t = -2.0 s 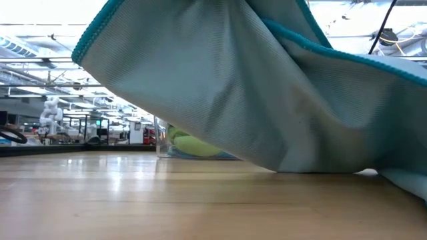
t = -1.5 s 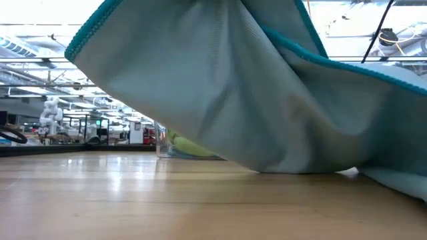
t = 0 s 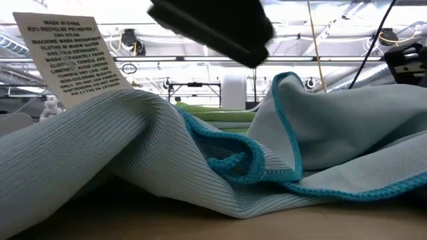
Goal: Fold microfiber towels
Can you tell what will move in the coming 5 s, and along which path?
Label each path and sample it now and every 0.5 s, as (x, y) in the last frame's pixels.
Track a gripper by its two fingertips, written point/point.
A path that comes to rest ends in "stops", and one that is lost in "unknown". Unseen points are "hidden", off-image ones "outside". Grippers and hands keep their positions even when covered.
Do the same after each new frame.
light blue microfiber towel with teal trim: (223, 153) (223, 155) (223, 155) (225, 153) (227, 152) (227, 148) (225, 125) (223, 103) (223, 140) (220, 130) (216, 134)
robot's left gripper: (259, 61)/(259, 47) (238, 124)/(227, 145) (272, 97)/(272, 98) (273, 12)/(275, 7) (261, 110)/(256, 121) (248, 159)/(236, 178) (252, 81)/(252, 82) outside (143, 88)/(142, 88) (184, 55)/(184, 55) (196, 68)/(200, 65)
robot's right gripper: (420, 112)/(419, 112) (426, 114)/(425, 114) (426, 112)/(425, 112) (400, 83)/(399, 84) (400, 84)/(399, 84) (401, 85)/(400, 85) (399, 82)/(398, 82) (345, 34)/(344, 35) (358, 41)/(357, 41) stops

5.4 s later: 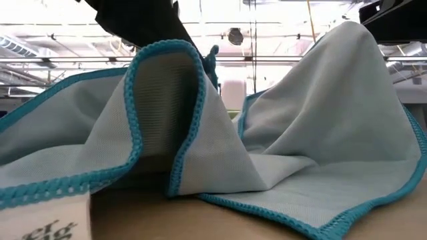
light blue microfiber towel with teal trim: (213, 137) (213, 139) (200, 147) (193, 151) (193, 152) (193, 152) (193, 153) (177, 140) (246, 78) (250, 94) (234, 132)
robot's left gripper: (205, 75)/(205, 74) (202, 75)/(202, 75) (180, 75)/(180, 75) (182, 66)/(182, 66) (186, 63)/(186, 63) (188, 63)/(188, 63) (187, 62)/(188, 62) (197, 16)/(197, 16) outside outside outside
robot's right gripper: (352, 40)/(351, 40) (354, 51)/(354, 51) outside outside outside outside outside (392, 165)/(392, 165) outside outside (378, 25)/(378, 25)

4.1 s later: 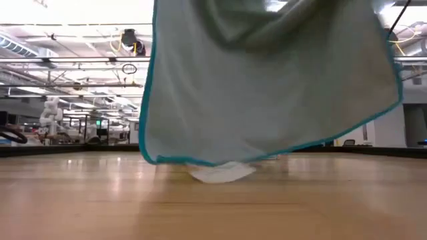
light blue microfiber towel with teal trim: (264, 63) (247, 102) (230, 140) (220, 157) stops
robot's left gripper: outside outside outside (196, 36)/(196, 36) (196, 40)/(197, 40) (199, 39)/(200, 39) (200, 38)/(201, 37) (202, 36)/(202, 36) stops
robot's right gripper: outside outside (364, 52)/(364, 52) outside/(421, 148) (426, 134)/(394, 146) outside outside outside outside outside outside

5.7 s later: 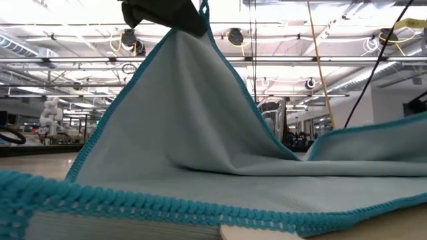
light blue microfiber towel with teal trim: (219, 157) (220, 156) (220, 156) (220, 155) (220, 140) (218, 85) (223, 67) (188, 106) (197, 91) (246, 82) (214, 131)
robot's left gripper: (204, 34)/(205, 33) (204, 31)/(204, 31) (205, 30)/(206, 29) (205, 29)/(206, 29) outside outside outside (139, 5)/(139, 5) outside outside (130, 42)/(130, 42)
robot's right gripper: outside outside outside/(426, 122) outside outside outside outside (306, 49)/(306, 49) outside outside (319, 62)/(319, 63)

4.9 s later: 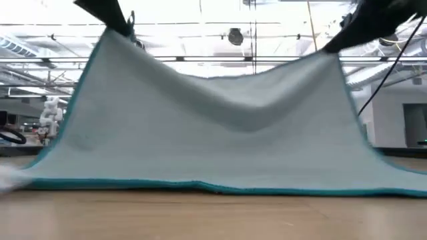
light blue microfiber towel with teal trim: (213, 130) (218, 135) (223, 140) (223, 150) (223, 154) (223, 154) (223, 153) (223, 153) (223, 153) (223, 157) (223, 162)
robot's left gripper: (128, 32)/(128, 32) (126, 57)/(126, 57) (107, 67)/(107, 68) (108, 68)/(108, 68) (100, 76)/(100, 76) (95, 79)/(95, 79) (94, 80)/(94, 80) (98, 77)/(98, 77) (98, 76)/(98, 76) (96, 73)/(96, 73) (86, 77)/(85, 77)
robot's right gripper: (327, 50)/(327, 50) (327, 74)/(327, 75) (360, 72)/(359, 73) (366, 96)/(365, 97) (375, 104)/(375, 105) (384, 107)/(384, 107) (383, 122)/(380, 125) (394, 105)/(391, 108) (394, 98)/(390, 102) (404, 113)/(400, 116) (409, 113)/(399, 122)

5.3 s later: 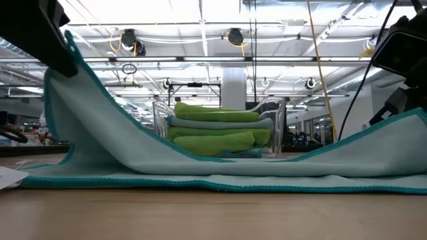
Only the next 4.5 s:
light blue microfiber towel with teal trim: (223, 165) (223, 168) (223, 170) (223, 170) (220, 172) (218, 173) stops
robot's left gripper: (78, 76)/(76, 76) (62, 76)/(53, 72) (49, 74)/(36, 69) (80, 101)/(79, 99) (39, 161)/(27, 160) outside (67, 84)/(54, 71) (38, 171)/(27, 174) (90, 110)/(86, 108) (75, 164)/(74, 167)
robot's right gripper: outside/(407, 129) outside outside outside outside (424, 107)/(402, 124) (422, 88)/(397, 105) (384, 179)/(382, 179) (352, 93)/(352, 93) (326, 169)/(326, 169)

